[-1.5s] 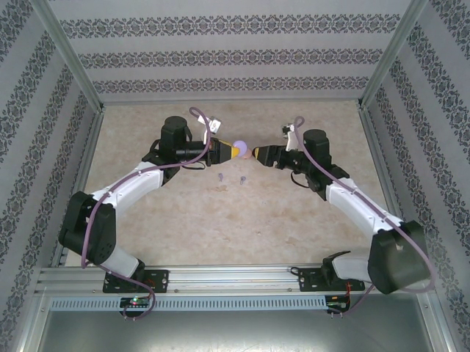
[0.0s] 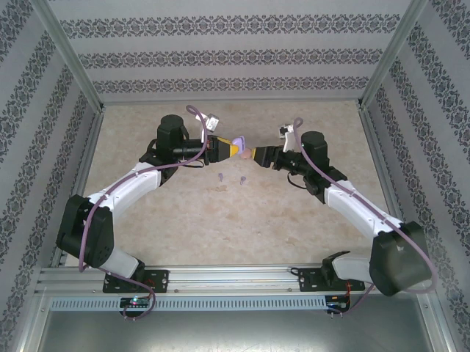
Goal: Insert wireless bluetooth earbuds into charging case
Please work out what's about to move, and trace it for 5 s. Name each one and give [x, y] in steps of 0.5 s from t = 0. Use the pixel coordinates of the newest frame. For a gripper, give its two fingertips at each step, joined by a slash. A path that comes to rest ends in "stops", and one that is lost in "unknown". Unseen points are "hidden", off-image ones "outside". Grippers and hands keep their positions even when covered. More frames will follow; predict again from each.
purple charging case: [238, 145] [238, 145] [238, 146] [240, 147] [243, 150] [247, 152] [247, 155] [246, 159] [245, 163] stops
robot's left gripper: [237, 147]/[238, 149] [238, 148]/[238, 150] [238, 148]/[239, 150] [238, 148]/[239, 149] [238, 147]/[238, 148] [233, 139]/[239, 146] [234, 138]/[241, 148] [236, 159]/[240, 165] [241, 167]/[243, 172] [243, 171]/[244, 174] [243, 171]/[244, 172]
robot's right gripper: [252, 151]/[261, 149] [249, 147]/[255, 146] [243, 148]/[248, 146] [242, 148]/[246, 147] [241, 146]/[241, 146] [247, 150]/[247, 150] [259, 162]/[260, 162] [255, 167]/[255, 167] [249, 165]/[249, 165] [247, 165]/[247, 165] [247, 165]/[255, 160]

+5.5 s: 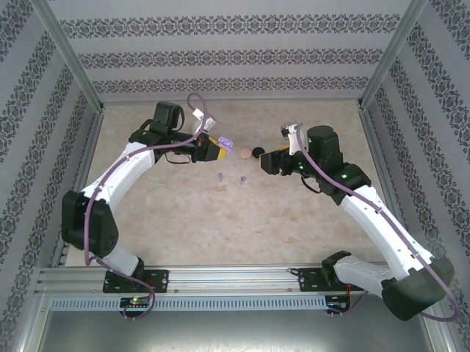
purple charging case: [225, 144] [206, 131] [188, 123] [184, 121] [181, 120] [182, 120] [182, 120] [183, 119] [185, 118] [193, 122] [212, 133]
robot's left gripper: [225, 150]/[226, 152] [209, 135]/[212, 138] [193, 127]/[197, 129] [186, 124]/[190, 125] [185, 124]/[190, 125] [187, 124]/[191, 125] [187, 124]/[191, 125] [188, 124]/[192, 126] [189, 121]/[193, 123] [192, 123]/[196, 125] [205, 137]/[208, 140]
robot's right gripper: [260, 156]/[274, 151] [251, 157]/[266, 158] [226, 162]/[241, 163] [215, 170]/[227, 169] [215, 170]/[224, 169] [217, 173]/[224, 173] [217, 174]/[222, 174] [217, 174]/[220, 174] [223, 166]/[225, 166] [232, 163]/[234, 163] [249, 133]/[252, 132]

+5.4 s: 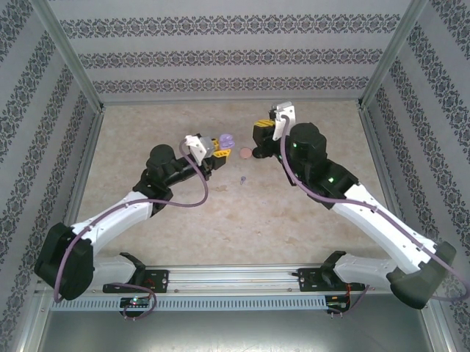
purple charging case: [226, 142] [245, 136] [247, 135] stops
robot's left gripper: [228, 145]/[231, 150] [249, 139]/[251, 143] [251, 139]/[253, 144] [251, 139]/[254, 144] [253, 139]/[255, 144] [253, 139]/[255, 144] [253, 139]/[256, 143] [254, 139]/[256, 144] [253, 140]/[256, 145] [254, 141]/[256, 145] [251, 137]/[254, 141]
robot's right gripper: [255, 123]/[258, 122] [254, 130]/[256, 128] [252, 130]/[254, 128] [251, 129]/[252, 128] [251, 128]/[252, 127] [252, 129]/[253, 128] [251, 131]/[253, 130] [253, 131]/[254, 130] [251, 132]/[252, 132] [252, 136]/[253, 135] [247, 137]/[250, 135]

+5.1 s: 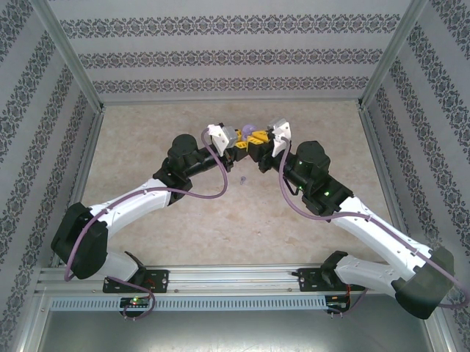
purple charging case: [249, 133] [248, 129] [247, 126] [247, 125] [247, 126] [247, 128] [248, 130] [249, 131] [247, 134] [229, 134] [206, 133]
purple earbud: hidden hidden hidden [251, 126] [251, 128] [252, 130] [252, 132] [252, 133] [251, 137] [233, 136] [211, 133]
robot's left gripper: [251, 136]/[253, 141] [250, 133]/[253, 138] [250, 131]/[253, 136] [248, 127]/[251, 131] [248, 127]/[251, 131] [249, 133]/[252, 137] [250, 134]/[253, 138] [251, 135]/[253, 139] [250, 136]/[253, 141] [224, 136]/[228, 139] [204, 135]/[208, 138]
robot's right gripper: [246, 138]/[251, 135] [242, 139]/[253, 132] [237, 148]/[254, 138] [248, 149]/[265, 140] [264, 143]/[274, 141] [266, 129]/[266, 129] [259, 134]/[259, 134] [252, 137]/[253, 137] [250, 135]/[250, 135] [258, 155]/[275, 156] [245, 171]/[262, 175]

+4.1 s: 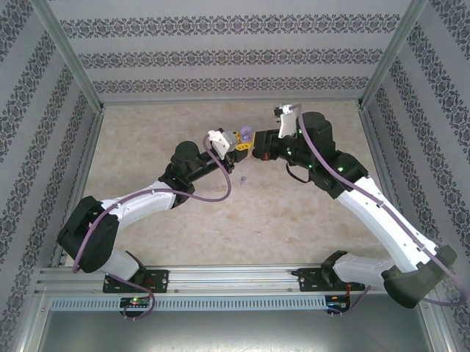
purple charging case: [247, 135] [224, 134] [202, 132] [196, 133] [194, 133] [193, 134] [192, 134] [194, 134] [198, 135] [206, 136] [219, 139]
purple earbud: [250, 138] [228, 135] [206, 133] [201, 133] [199, 133] [197, 133] [197, 133] [198, 134] [202, 135] [210, 137] [223, 140]
robot's left gripper: [248, 137]/[251, 142] [219, 136]/[223, 139] [202, 134]/[206, 137] [199, 135]/[203, 138] [198, 136]/[202, 139] [196, 136]/[200, 139] [195, 136]/[200, 139] [196, 136]/[200, 139] [200, 136]/[204, 139] [207, 139]/[211, 142] [220, 142]/[223, 146]
robot's right gripper: [252, 135]/[253, 134] [256, 161]/[274, 163] [244, 171]/[260, 175] [238, 173]/[250, 177] [237, 174]/[246, 176] [238, 176]/[246, 178] [240, 176]/[246, 178] [241, 176]/[245, 177] [243, 163]/[247, 164] [246, 140]/[251, 141] [243, 128]/[248, 129]

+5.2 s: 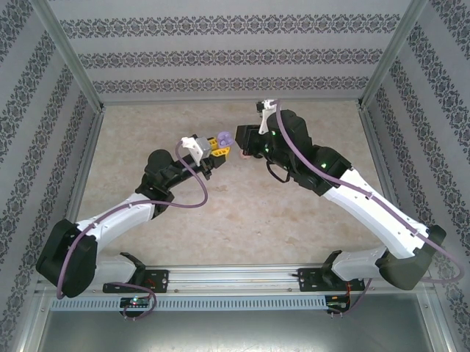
purple charging case: [225, 140] [228, 140] [229, 140] [228, 140] [228, 139] [227, 139] [230, 138] [234, 145] [237, 152] [237, 145] hidden
purple earbud: [229, 142] [231, 142] hidden hidden hidden hidden [235, 139] [239, 146] hidden hidden hidden
robot's left gripper: [227, 143]/[230, 147] [231, 143]/[234, 148] [233, 143]/[236, 148] [233, 143]/[236, 148] [232, 142]/[235, 147] [232, 143]/[235, 147] [233, 140]/[236, 145] [237, 148]/[239, 152] [240, 153]/[242, 158] [239, 149]/[242, 152] [236, 137]/[239, 137]
robot's right gripper: [237, 128]/[242, 128] [234, 134]/[239, 133] [232, 132]/[236, 131] [231, 131]/[235, 131] [231, 132]/[234, 131] [229, 135]/[235, 135] [232, 125]/[252, 125] [241, 118]/[248, 119] [233, 132]/[237, 133] [264, 139]/[271, 141] [277, 173]/[297, 178]

